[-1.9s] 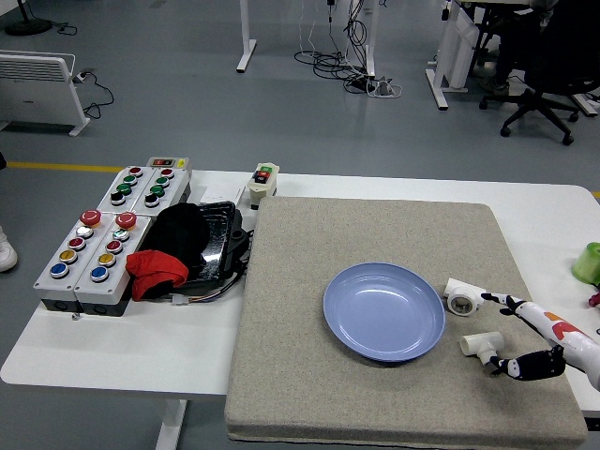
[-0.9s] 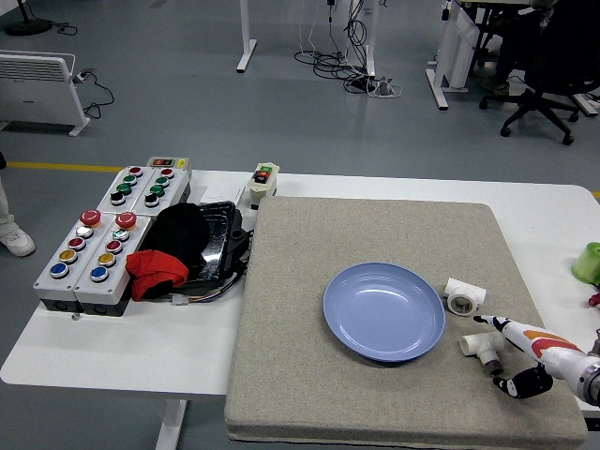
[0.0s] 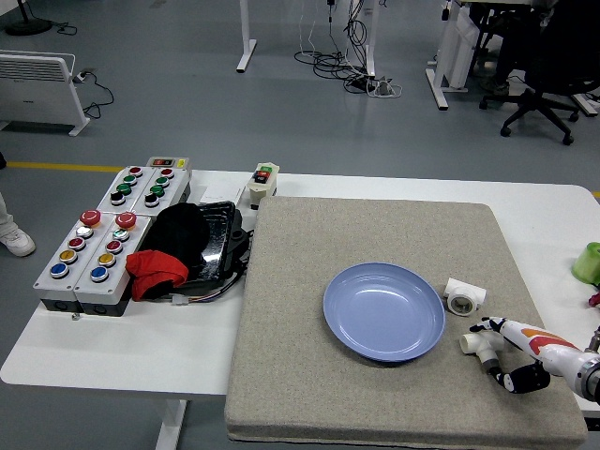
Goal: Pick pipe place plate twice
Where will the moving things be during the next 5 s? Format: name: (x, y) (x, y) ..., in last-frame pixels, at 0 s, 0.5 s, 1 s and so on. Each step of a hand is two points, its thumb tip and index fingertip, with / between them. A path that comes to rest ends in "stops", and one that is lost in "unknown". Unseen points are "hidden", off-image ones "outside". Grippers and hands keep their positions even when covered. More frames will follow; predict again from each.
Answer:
white tee pipe fitting with protruding metal end: (483, 348) (483, 348) (481, 342) (469, 314) (420, 290) (404, 299) (404, 304) stops
robot hand: (491, 371)/(470, 329) (490, 370)/(469, 331) (488, 366)/(468, 326) (478, 340)/(458, 296) (430, 315)/(407, 272) (415, 319)/(391, 282) (414, 323)/(394, 270) (462, 307)/(446, 252) (470, 310)/(455, 260) (457, 310)/(442, 268) (458, 319)/(443, 280)

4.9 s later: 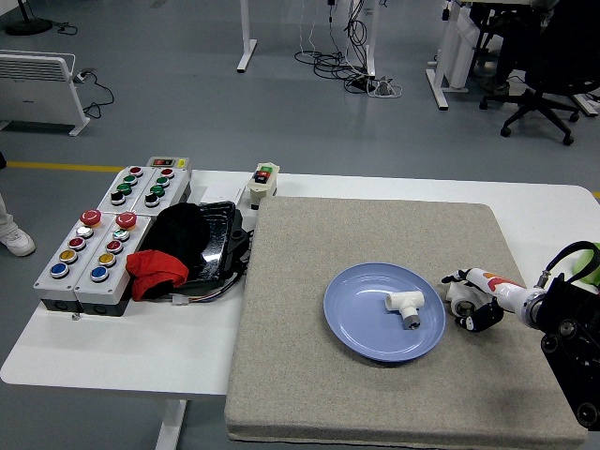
white tee pipe fitting with wide socket: (467, 299) (476, 294) (474, 279) (431, 264) (376, 283) (367, 303) stops
robot hand: (457, 320)/(442, 280) (465, 314)/(451, 277) (461, 299)/(448, 263) (419, 286)/(403, 249) (367, 307)/(346, 271) (363, 322)/(339, 269) (383, 281)/(379, 219) (457, 215)/(466, 174) (553, 185)/(542, 155) (594, 203)/(574, 171) (598, 226)/(587, 193)

